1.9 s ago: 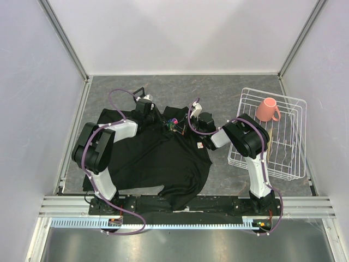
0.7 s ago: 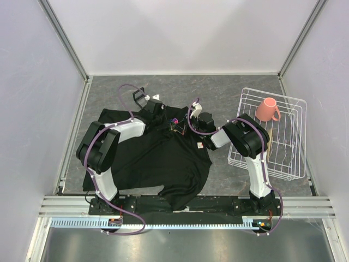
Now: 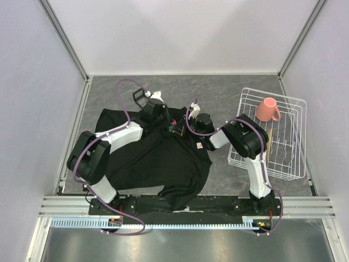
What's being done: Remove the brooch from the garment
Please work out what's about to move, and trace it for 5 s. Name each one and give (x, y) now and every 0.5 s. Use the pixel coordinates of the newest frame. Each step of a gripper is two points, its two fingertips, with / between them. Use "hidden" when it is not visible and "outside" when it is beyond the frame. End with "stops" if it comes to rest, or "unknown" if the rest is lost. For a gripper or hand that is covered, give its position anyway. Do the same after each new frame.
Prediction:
robot's left gripper: (169, 120)/(172, 120) (164, 128)/(168, 127) (166, 129)/(169, 127) (167, 128)/(169, 127) (164, 130)/(168, 128) (164, 129)/(169, 127) (166, 128)/(170, 127) (169, 127)/(170, 126) stops

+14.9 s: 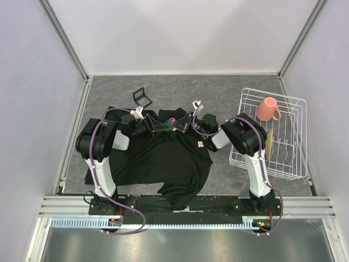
multicolored flower brooch: (170, 124) (171, 125) (170, 125) (170, 126) (171, 125) (171, 126) (171, 126) (177, 123) hidden hidden (182, 118)
robot's left gripper: (164, 131)/(168, 127) (167, 127)/(167, 127) (167, 128)/(167, 128) (167, 129)/(167, 129) (165, 129)/(167, 127) (162, 132)/(164, 129) (160, 134)/(162, 131) (154, 138)/(157, 135) (153, 139)/(155, 136) (152, 139)/(155, 136) (149, 124)/(154, 119)
robot's right gripper: (171, 124)/(171, 124) (170, 125)/(173, 125) (171, 128)/(173, 127) (172, 127)/(173, 127) (171, 127)/(174, 126) (175, 126)/(177, 125) (173, 128)/(175, 127) (182, 124)/(182, 124) (190, 125)/(190, 125) (198, 119)/(198, 119) (197, 105)/(197, 105)

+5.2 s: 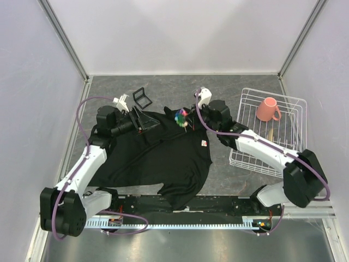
multicolored flower brooch: (182, 118) (179, 136) (179, 133) (179, 132) (179, 132) (180, 132) (179, 134) stops
robot's left gripper: (154, 125)/(159, 122) (169, 140)/(172, 141) (172, 138)/(174, 137) (178, 136)/(178, 134) (179, 136)/(179, 136) (180, 136)/(180, 136) (179, 136)/(179, 136) (179, 139)/(179, 139) stops
robot's right gripper: (185, 117)/(185, 117) (183, 135)/(183, 135) (182, 131)/(182, 130) (182, 131)/(182, 131) (181, 133)/(183, 132) (183, 142)/(189, 137) (172, 152)/(176, 148) (166, 141)/(172, 137) (174, 140)/(183, 134) (174, 152)/(183, 146) (168, 148)/(174, 145)

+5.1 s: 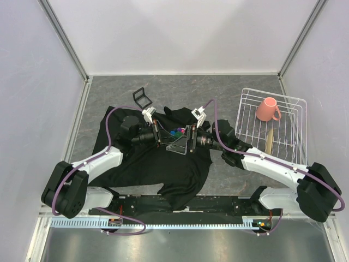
multicolored flower brooch: (178, 136) (178, 138) (180, 140) (180, 141) (181, 142) (181, 143) (182, 144) stops
robot's left gripper: (179, 140)/(179, 140) (180, 141)/(180, 141) (180, 144)/(180, 144) (180, 145)/(180, 145) (180, 145)/(180, 145) (179, 146)/(179, 146) (180, 147)/(180, 147) (181, 149)/(181, 149) stops
robot's right gripper: (167, 148)/(174, 144) (172, 139)/(184, 131) (182, 141)/(190, 136) (182, 144)/(188, 140) (182, 142)/(185, 140) (183, 142)/(184, 141) (182, 145)/(184, 143) (182, 148)/(184, 146) (183, 148)/(184, 145) stops

